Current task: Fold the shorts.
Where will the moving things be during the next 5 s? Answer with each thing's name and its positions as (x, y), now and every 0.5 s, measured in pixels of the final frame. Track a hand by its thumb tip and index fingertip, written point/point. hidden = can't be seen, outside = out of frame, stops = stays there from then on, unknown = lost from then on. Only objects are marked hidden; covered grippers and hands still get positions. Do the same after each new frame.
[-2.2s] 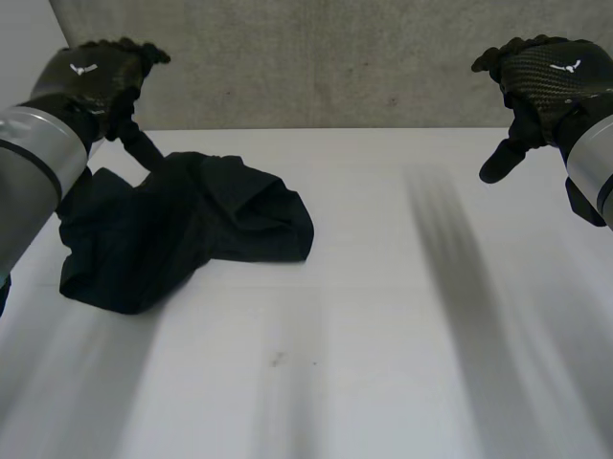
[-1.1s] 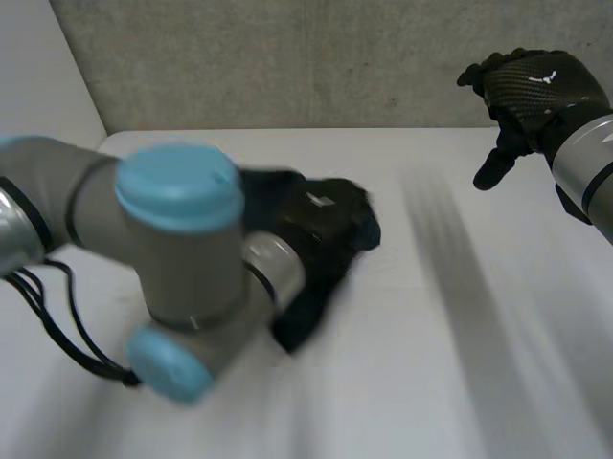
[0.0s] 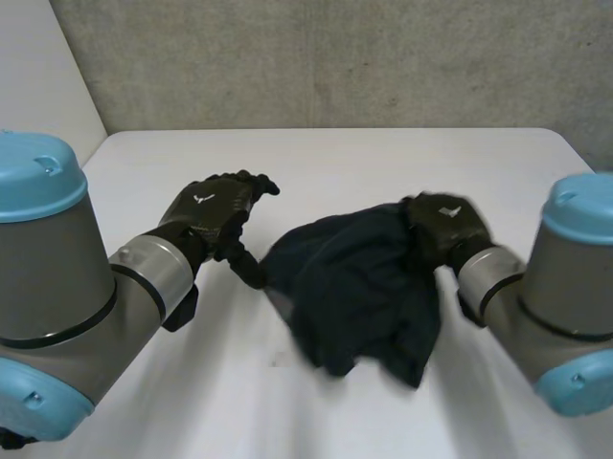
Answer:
dark shorts: (359, 282) (408, 283) (412, 286) (405, 284) (308, 240) (301, 231) (351, 276) (354, 290) (336, 255) (314, 239) (297, 159)
left robot hand: (262, 284)/(278, 191) (307, 354)/(313, 261) (333, 325)/(344, 253) (324, 291)/(336, 249) (199, 196)/(206, 164) (304, 205)/(334, 160) (352, 242)/(394, 170) (367, 281)/(400, 226) (346, 243)/(369, 207) (268, 210)/(286, 176) (222, 239)/(238, 206)
right robot hand: (414, 263)/(402, 208) (453, 261)/(432, 210) (462, 256)/(429, 184) (463, 263)/(436, 186) (458, 264)/(435, 189) (475, 263)/(456, 183) (491, 296)/(453, 217) (475, 345)/(433, 281) (466, 295)/(438, 246) (439, 240)/(419, 202) (402, 244)/(381, 208)

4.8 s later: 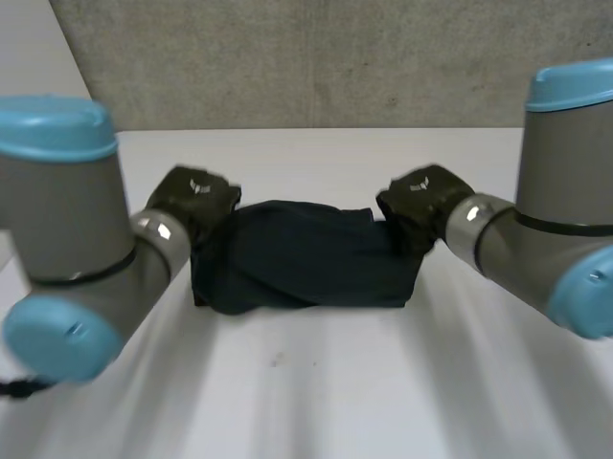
dark shorts: (305, 258) (287, 33) (311, 213) (312, 283) (310, 293) (308, 295) (306, 296) (306, 296) (308, 294) stops
left robot hand: (222, 239)/(238, 206) outside (177, 62)/(193, 24) (231, 135)/(250, 68) (231, 191)/(250, 128) (215, 238)/(231, 189) (199, 285)/(213, 251) (283, 392)/(307, 335) (287, 412)/(309, 354) (255, 402)/(273, 343) (232, 410)/(252, 341)
right robot hand: (402, 244)/(381, 208) outside (426, 77)/(407, 33) (401, 147)/(386, 79) (404, 206)/(387, 141) (415, 259)/(395, 205) (426, 311)/(402, 268) (430, 306)/(409, 266) (431, 301)/(412, 264) (426, 304)/(407, 267) (419, 313)/(399, 275)

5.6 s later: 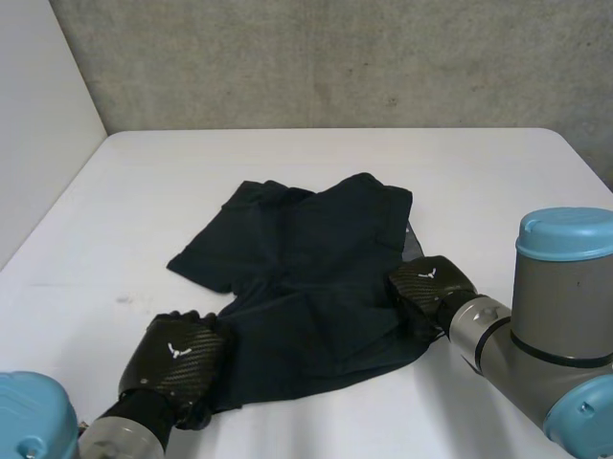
dark shorts: (306, 290) (306, 290) (306, 290) (302, 267) (305, 252) (309, 237) (312, 222) (306, 266) (299, 316) (299, 314) (301, 307)
left robot hand: (206, 419)/(228, 339) (218, 419)/(239, 344) (222, 395)/(236, 340) (185, 300)/(201, 257) (188, 292)/(202, 252) (192, 287)/(205, 250) (196, 282)/(209, 249) (195, 283)/(217, 220) (196, 284)/(229, 187) (219, 244)/(238, 206) (198, 314)/(216, 260)
right robot hand: (410, 323)/(390, 285) (410, 323)/(390, 285) (412, 323)/(392, 285) (444, 297)/(420, 259) (432, 291)/(410, 256) (417, 285)/(398, 253) (403, 279)/(386, 251) (417, 326)/(396, 298) (431, 378)/(406, 352) (430, 377)/(406, 349) (427, 357)/(404, 322)

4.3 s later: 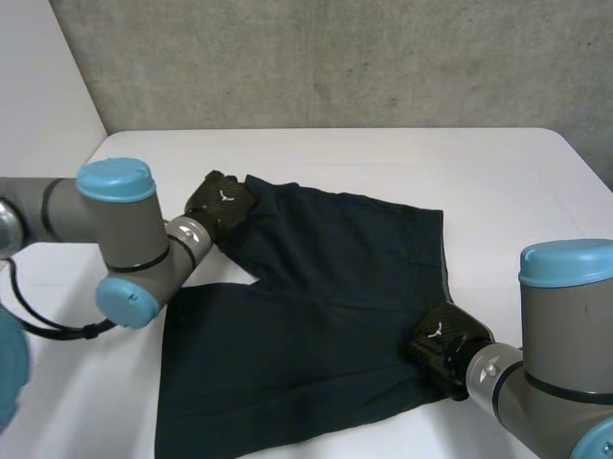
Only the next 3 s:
dark shorts: (299, 316) (299, 312) (305, 299) (310, 293) (321, 322) (339, 289) (347, 268)
left robot hand: (230, 237)/(253, 199) (199, 256)/(213, 220) (195, 417)/(221, 330) (187, 413)/(202, 350) (175, 413)/(202, 359) (222, 280)/(243, 232) (240, 246)/(248, 190)
right robot hand: (431, 378)/(406, 352) (429, 375)/(405, 344) (423, 325)/(403, 283) (429, 325)/(415, 280) (469, 391)/(445, 347) (451, 283)/(431, 240) (448, 272)/(429, 224)

